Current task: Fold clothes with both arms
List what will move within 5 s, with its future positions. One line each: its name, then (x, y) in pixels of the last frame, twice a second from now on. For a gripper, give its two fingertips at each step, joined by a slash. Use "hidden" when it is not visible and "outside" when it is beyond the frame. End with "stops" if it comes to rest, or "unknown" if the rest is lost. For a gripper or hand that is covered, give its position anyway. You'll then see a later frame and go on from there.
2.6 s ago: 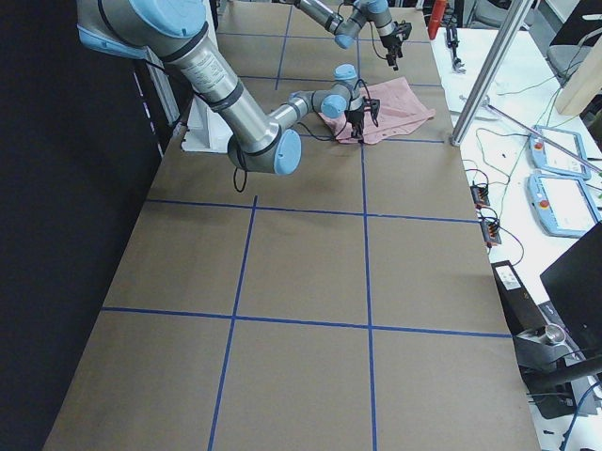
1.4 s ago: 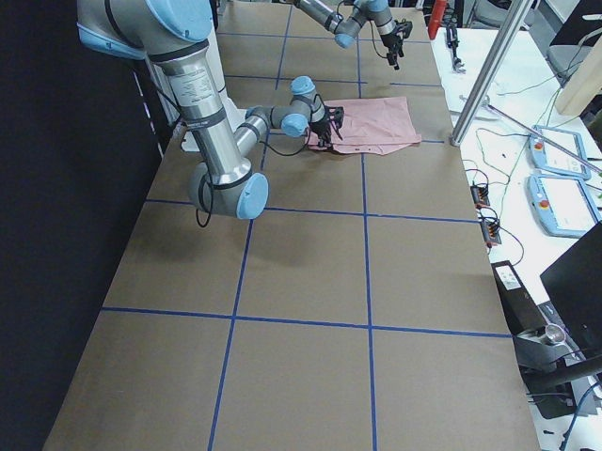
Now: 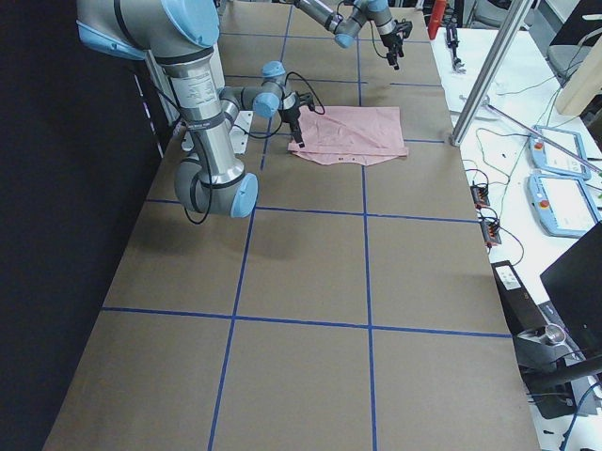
robot's left gripper: (401, 59)/(397, 71) (401, 60)/(397, 71) (401, 60)/(397, 71) (401, 60)/(397, 71) (401, 60)/(397, 71) (401, 60)/(397, 71) (401, 60)/(396, 72) (401, 60)/(396, 72) (401, 61)/(396, 72) (398, 62)/(394, 72) (372, 69)/(369, 76)
robot's right gripper: (300, 135)/(303, 147) (297, 142)/(301, 147) (296, 143)/(298, 146) (295, 140)/(297, 144) (294, 142)/(296, 144) (294, 143)/(295, 144) (297, 147)/(297, 147) (295, 154)/(295, 154) (290, 157)/(290, 158) (291, 144)/(293, 152) (296, 130)/(299, 147)

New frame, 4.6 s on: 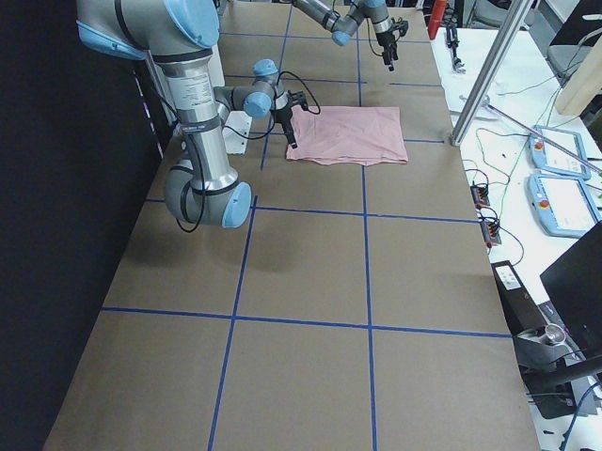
robot's left gripper: (396, 62)/(391, 72) (359, 72)/(356, 78) (307, 89)/(308, 94) (289, 107)/(290, 112) (293, 106)/(294, 111) (295, 104)/(296, 110) (293, 105)/(294, 111) (293, 107)/(294, 112) (292, 108)/(293, 113) stops
robot's right gripper: (292, 137)/(295, 148) (297, 129)/(299, 147) (304, 127)/(304, 147) stops

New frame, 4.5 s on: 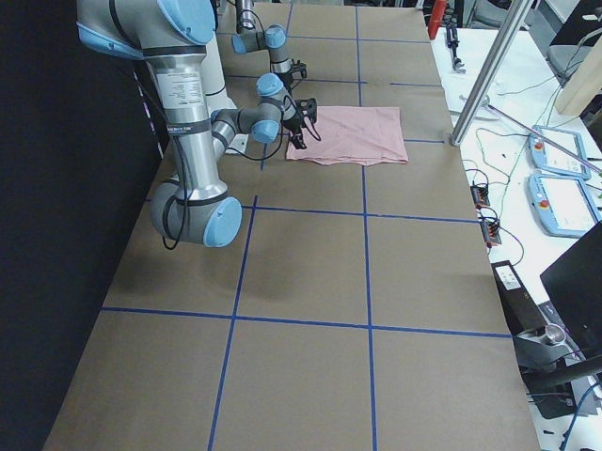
pink shirt: (347, 135) (347, 135) (347, 135) (347, 135) (347, 135) (347, 135) (347, 135) (348, 135) (343, 135) (329, 135) (316, 134)
robot's left gripper: (292, 110)/(292, 113) (290, 111)/(290, 111) (288, 111)/(288, 111) (288, 111)/(288, 111) (288, 111)/(288, 111) (288, 111)/(288, 112) (288, 112)/(288, 112) (288, 112)/(288, 112) (288, 111)/(288, 111) (282, 97)/(282, 97) (272, 75)/(272, 75)
robot's right gripper: (305, 129)/(305, 148) (305, 130)/(304, 148) (303, 131)/(299, 144) (304, 135)/(298, 146) (305, 140)/(299, 149) (304, 145)/(297, 154) (303, 148)/(296, 156) (301, 151)/(299, 154) (301, 149)/(300, 149) (294, 129)/(294, 130) (279, 116)/(279, 117)

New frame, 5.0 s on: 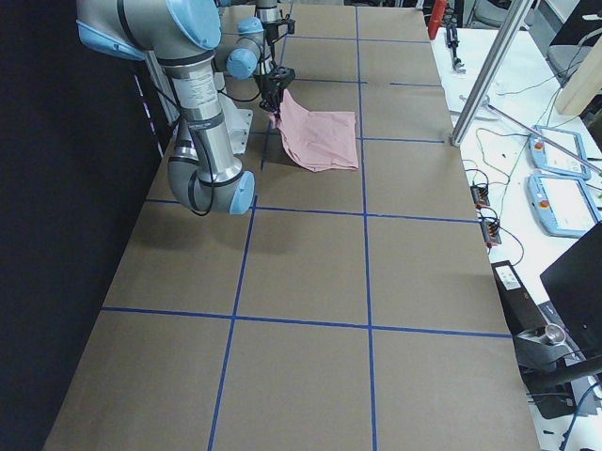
pink shirt: (315, 134) (321, 137) (326, 140) (331, 142) stops
robot's left gripper: (273, 75)/(273, 76) (302, 85)/(302, 85) (326, 90)/(326, 90) (337, 102)/(337, 102) (340, 108)/(340, 108) (347, 92)/(345, 99) (349, 82)/(347, 92) (349, 82)/(347, 92) (349, 82)/(346, 92) (344, 87)/(342, 97) (329, 108)/(328, 119)
robot's right gripper: (279, 117)/(279, 118) (299, 130)/(298, 131) (324, 137)/(323, 138) (342, 143)/(341, 144) (344, 146)/(344, 147) (343, 135)/(340, 144) (327, 130)/(328, 143) (331, 138)/(333, 150) (365, 143)/(366, 154) (394, 144)/(398, 155) (395, 136)/(399, 149)

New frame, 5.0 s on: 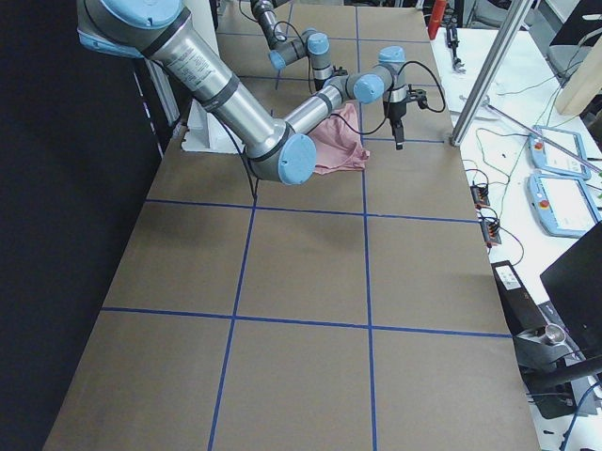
robot's left gripper: (328, 108)/(328, 119) (338, 107)/(338, 119) (367, 90)/(366, 103) (382, 70)/(378, 82) (383, 69)/(379, 80) (382, 68)/(379, 80) (382, 69)/(379, 80) (382, 69)/(379, 80) (381, 69)/(378, 80) (363, 88)/(364, 98) (348, 109)/(351, 115)
robot's right gripper: (395, 136)/(399, 149) (393, 137)/(398, 151) (389, 135)/(392, 149) (363, 122)/(363, 136) (354, 138)/(354, 144) (356, 141)/(355, 147) (357, 146)/(357, 148) (362, 151)/(362, 151) (367, 151)/(366, 154) (382, 135)/(383, 149) (388, 136)/(391, 151)

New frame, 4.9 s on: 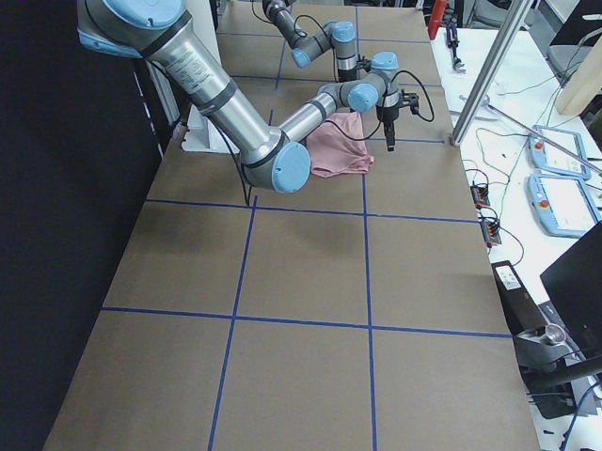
robot's left gripper: (349, 105)/(353, 113) (346, 114)/(350, 119) (347, 117)/(350, 122) (354, 116)/(354, 116) (362, 109)/(362, 110) (365, 83)/(365, 92) (375, 27)/(368, 37) outside/(364, 3) outside outside outside
robot's right gripper: (388, 136)/(390, 151) (388, 139)/(390, 154) (387, 140)/(390, 154) (387, 139)/(389, 154) (386, 141)/(388, 155) (387, 142)/(390, 158) (393, 174)/(401, 194) (370, 240)/(378, 267) (340, 281)/(342, 312) (332, 289)/(333, 321) (327, 289)/(328, 322)

